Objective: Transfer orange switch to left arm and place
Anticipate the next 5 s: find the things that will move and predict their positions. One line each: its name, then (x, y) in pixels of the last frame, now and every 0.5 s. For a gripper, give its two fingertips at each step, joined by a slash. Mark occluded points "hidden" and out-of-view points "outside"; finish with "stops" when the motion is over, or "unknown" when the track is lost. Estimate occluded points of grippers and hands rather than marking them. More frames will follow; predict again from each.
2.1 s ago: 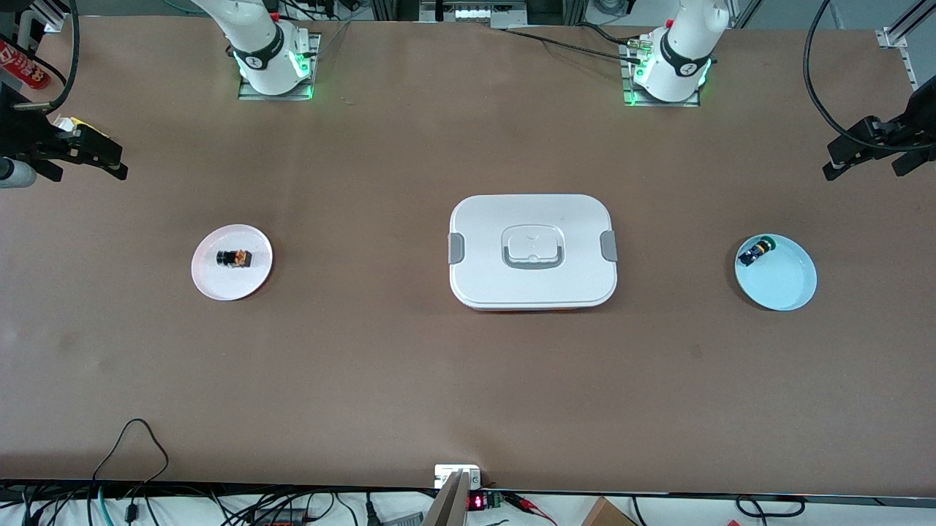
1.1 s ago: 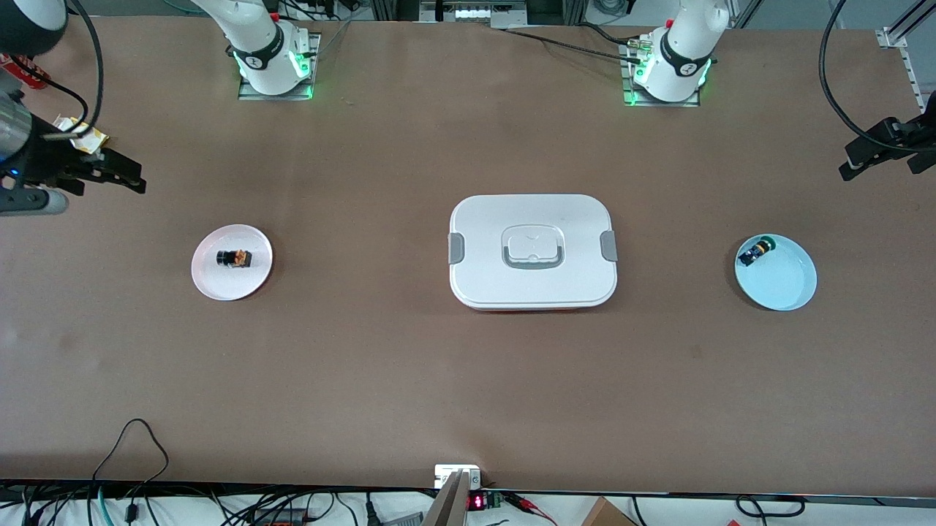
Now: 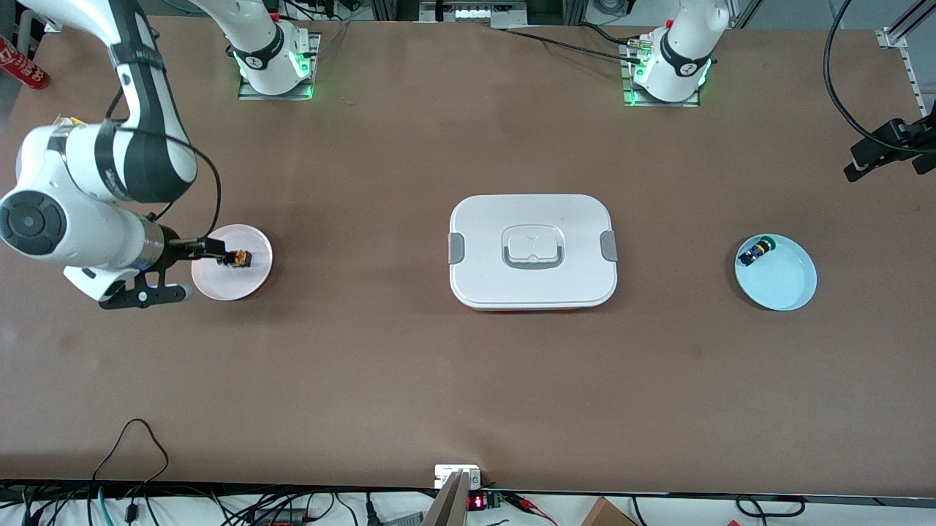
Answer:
orange and black switch: (234, 259) (234, 259) (234, 259) (234, 259) (234, 259) (234, 259) (234, 259) (234, 259) (233, 260) (231, 260) (250, 273)
robot's left gripper: (850, 176)/(914, 169) (849, 176)/(913, 169) (848, 177)/(911, 170) (841, 181)/(904, 175) (841, 182)/(903, 175) (840, 182)/(903, 176) (840, 182)/(903, 176) (840, 182)/(902, 176) (840, 182)/(902, 176) (837, 182)/(899, 176) (823, 184)/(882, 179)
robot's right gripper: (168, 257)/(216, 253) (189, 275)/(232, 271) (198, 273)/(238, 271) (210, 270)/(248, 269) (213, 265)/(251, 264) (210, 261)/(248, 261) (210, 257)/(247, 257) (216, 258)/(244, 258) (213, 264)/(242, 261) (207, 263)/(239, 257) (224, 286)/(257, 268)

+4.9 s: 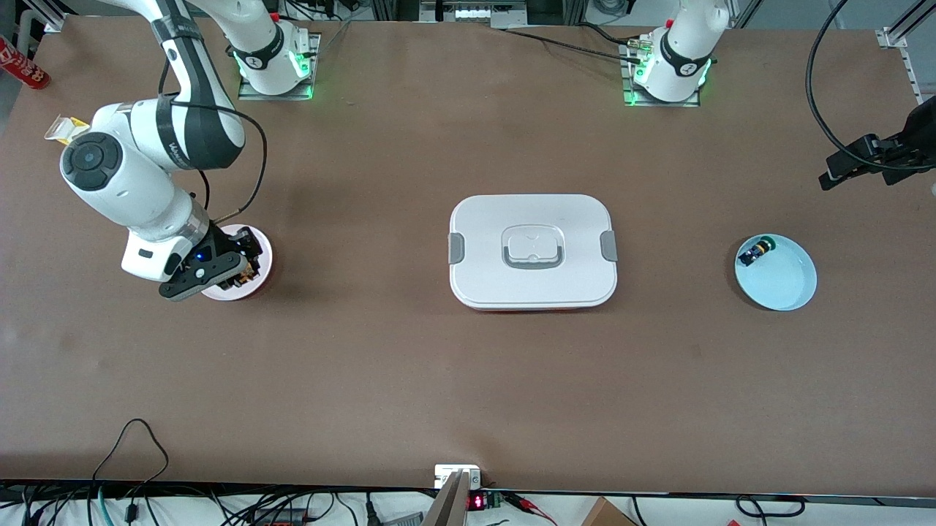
orange and black switch: (241, 272) (282, 276) (364, 249) (422, 218) (472, 186) (493, 172) (498, 170) (499, 169) (499, 169) (517, 184) (550, 211)
robot's left gripper: (824, 184)/(883, 179) (804, 177)/(860, 174) (739, 163)/(781, 167) (681, 152)/(700, 164) (597, 171)/(603, 184) (508, 152)/(516, 178) (487, 144)/(498, 170) (483, 151)/(489, 163) (484, 150)/(489, 161) (492, 156)/(497, 168) (531, 191)/(540, 203)
robot's right gripper: (219, 282)/(252, 266) (263, 292)/(292, 264) (353, 272)/(372, 235) (452, 232)/(462, 190) (486, 216)/(489, 171) (502, 196)/(502, 150) (506, 192)/(505, 146) (507, 191)/(506, 144) (506, 194)/(506, 141) (502, 201)/(502, 138) (449, 231)/(450, 171)

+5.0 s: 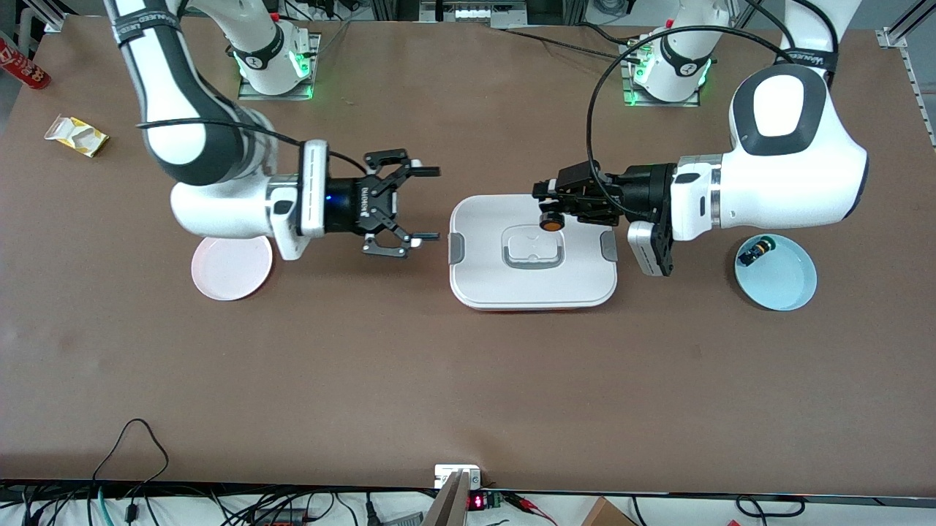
orange and black switch: (553, 213) (607, 228) (654, 251) hidden hidden hidden hidden hidden hidden hidden (777, 288)
robot's left gripper: (534, 192)/(544, 204) (593, 208)/(607, 223) (671, 240)/(683, 259) (732, 266)/(737, 286) (784, 284)/(786, 303) (800, 286)/(801, 304) (794, 277)/(794, 294) (786, 281)/(786, 297) (787, 281)/(787, 298) (789, 271)/(790, 304) (817, 250)/(819, 294)
robot's right gripper: (441, 232)/(441, 173) (380, 226)/(374, 171) (346, 230)/(355, 190) (297, 224)/(327, 210) (184, 230)/(235, 220) (85, 231)/(142, 229) (91, 207)/(148, 210) (83, 173)/(141, 175) (79, 171)/(137, 173) (67, 171)/(127, 172) (65, 171)/(125, 172)

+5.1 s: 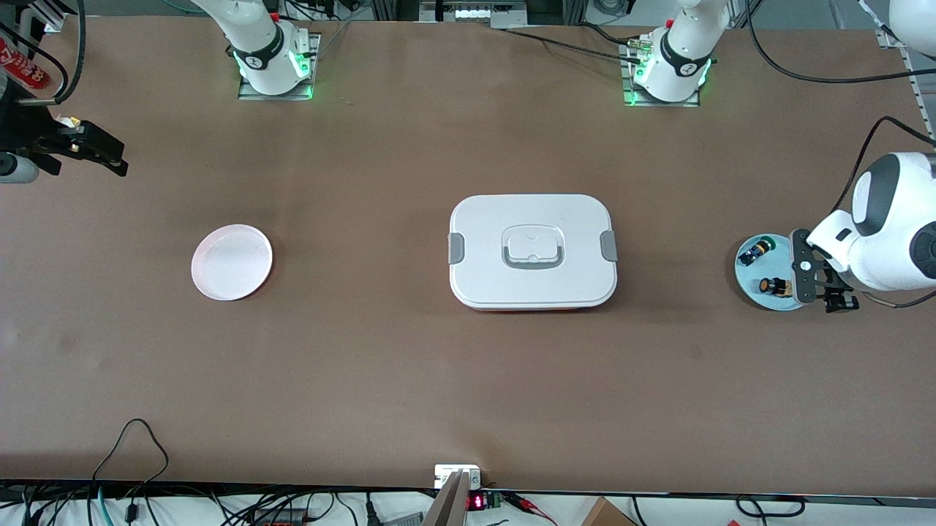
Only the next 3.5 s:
robot's left gripper: (818, 249)/(823, 294) (751, 236)/(779, 278) (688, 210)/(736, 239) (745, 262)/(809, 272) (782, 206)/(842, 209) (788, 195)/(848, 199) stops
robot's right gripper: (60, 169)/(122, 171) (57, 165)/(118, 167) (57, 165)/(118, 167) (62, 169)/(123, 171) (63, 170)/(123, 172) (70, 171)/(131, 170) (81, 173)/(144, 170) (80, 176)/(142, 173)

